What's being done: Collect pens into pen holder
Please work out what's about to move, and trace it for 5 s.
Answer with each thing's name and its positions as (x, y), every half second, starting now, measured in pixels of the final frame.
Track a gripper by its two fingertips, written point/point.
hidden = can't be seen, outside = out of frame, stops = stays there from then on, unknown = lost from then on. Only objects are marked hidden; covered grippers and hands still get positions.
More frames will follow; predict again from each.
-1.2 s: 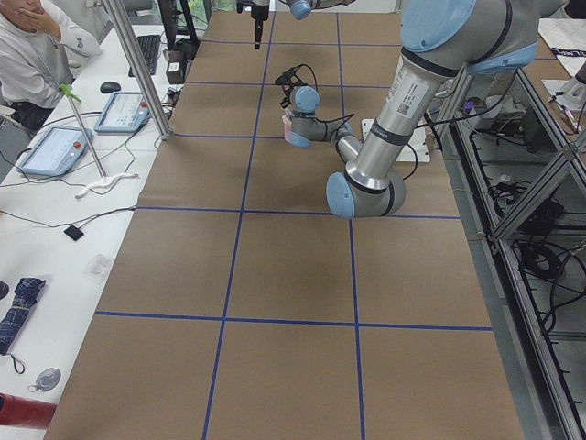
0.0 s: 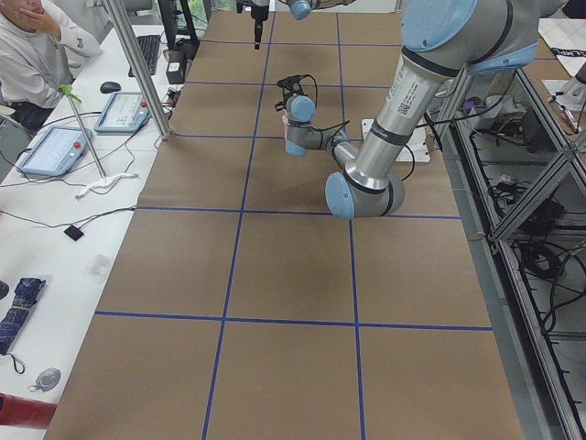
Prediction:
robot's left gripper: (286, 102)/(291, 100) (278, 103)/(297, 97) (256, 119)/(275, 111) (219, 151)/(238, 137) (189, 189)/(211, 173) (182, 237)/(202, 214) (207, 301)/(224, 273) (228, 330)/(244, 300) (256, 328)/(270, 296) (265, 330)/(277, 297) (270, 333)/(282, 300)
robot's right gripper: (257, 51)/(257, 42) (257, 51)/(257, 42) (251, 40)/(250, 31) (259, 19)/(257, 10) (282, 5)/outside (291, 4)/outside (289, 4)/outside (288, 4)/outside (285, 3)/outside (285, 4)/outside (289, 6)/outside

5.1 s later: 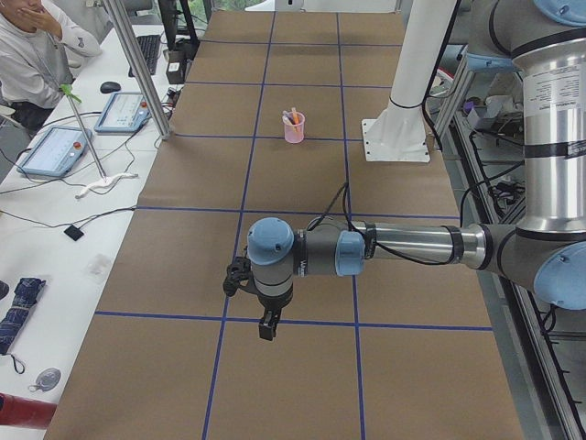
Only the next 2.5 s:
robot's left gripper: (272, 334)/(283, 301) (279, 339)/(290, 306) stops

